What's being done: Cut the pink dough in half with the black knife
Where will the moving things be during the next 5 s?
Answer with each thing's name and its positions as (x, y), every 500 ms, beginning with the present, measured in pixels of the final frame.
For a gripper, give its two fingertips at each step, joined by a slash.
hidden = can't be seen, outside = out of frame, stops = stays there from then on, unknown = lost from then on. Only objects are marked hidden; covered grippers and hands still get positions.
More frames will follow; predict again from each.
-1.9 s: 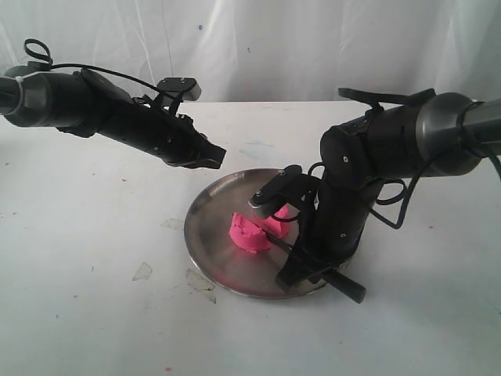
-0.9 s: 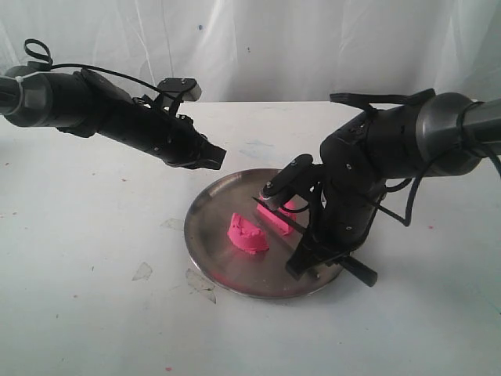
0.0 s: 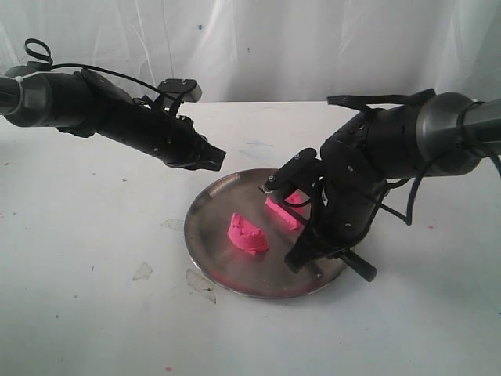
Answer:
black knife: (318, 233) (298, 201) (292, 193) (317, 149) (405, 143) (368, 159) (296, 188) (284, 210) (285, 220) (280, 233) (273, 243)
robot's left gripper: (220, 163)/(222, 164) (215, 167)/(217, 167) (195, 144)/(197, 144) (132, 139)/(135, 139) (109, 145)/(112, 145) stops
robot's right gripper: (327, 254)/(335, 246) (302, 227)/(311, 222) (281, 222)/(289, 223) (296, 175)/(305, 176) (442, 159)/(453, 152) (368, 230)/(378, 227) (288, 217)/(296, 220) (274, 217)/(281, 219) (282, 239)/(290, 240) (282, 248)/(289, 249) (276, 246)/(293, 250)

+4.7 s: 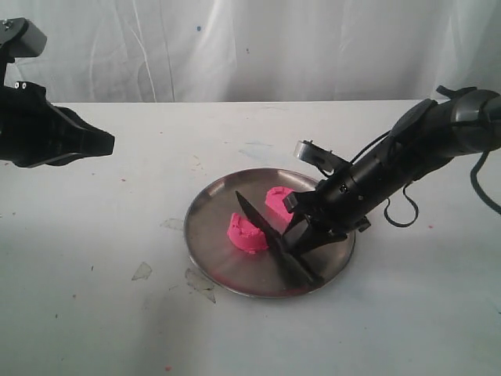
robot's left gripper: (109, 145)/(111, 145) (109, 145)/(111, 145) (109, 145)/(111, 145) (109, 145)/(111, 145) (109, 145)/(111, 145) (108, 144)/(111, 144) (108, 144)/(111, 144) (108, 144)/(111, 144) (108, 144)/(111, 144) (102, 138)/(104, 138) outside
robot's right gripper: (279, 247)/(292, 250) (277, 231)/(294, 234) (321, 190)/(336, 188) (392, 119)/(392, 119) outside outside outside outside outside stops

